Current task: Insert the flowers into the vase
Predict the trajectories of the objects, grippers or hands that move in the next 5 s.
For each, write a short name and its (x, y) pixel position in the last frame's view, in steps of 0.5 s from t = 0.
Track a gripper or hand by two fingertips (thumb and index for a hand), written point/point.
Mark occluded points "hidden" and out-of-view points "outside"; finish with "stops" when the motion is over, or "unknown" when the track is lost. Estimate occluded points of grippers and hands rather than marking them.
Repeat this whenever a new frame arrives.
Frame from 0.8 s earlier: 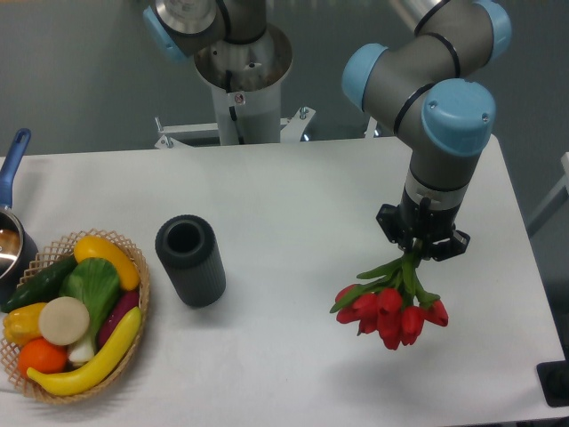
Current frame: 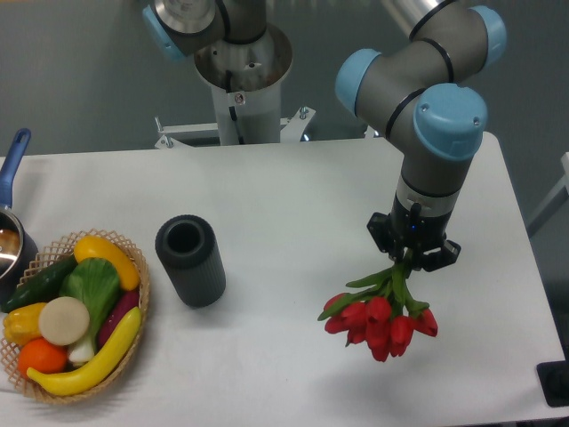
bouquet of red tulips: (382, 310) (372, 325) (351, 323) (314, 288) (256, 210) (188, 161) (178, 163) (176, 171) (174, 179) (176, 187) (178, 196)
gripper: (400, 267)/(400, 267) (391, 288)/(391, 288) (360, 310)/(360, 310) (311, 304)/(311, 304) (243, 251)/(243, 251) (175, 201)/(175, 201) (163, 202)/(163, 202) (163, 208)/(163, 208) (166, 215)/(166, 215) (169, 223)/(169, 223) (171, 229)/(171, 229)

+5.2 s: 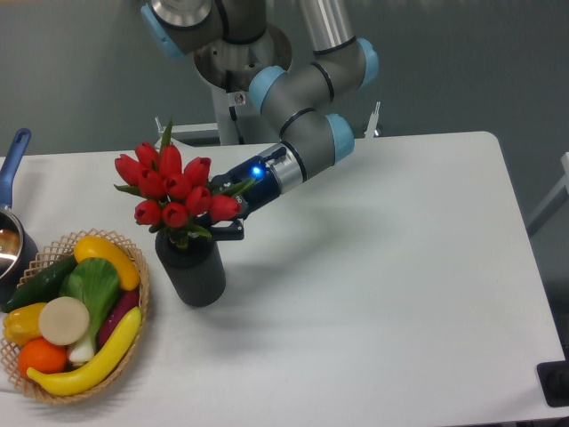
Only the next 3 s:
bouquet of red tulips: (179, 198) (189, 205) (194, 206) stops
human hand: outside outside outside outside outside (164, 308)/(230, 278) (166, 282)/(230, 255)
gripper: (172, 233)/(170, 231) (180, 242)/(166, 222) (199, 250)/(169, 207) (210, 250)/(179, 208) (231, 249)/(198, 210) (255, 236)/(218, 199) (369, 226)/(323, 203)

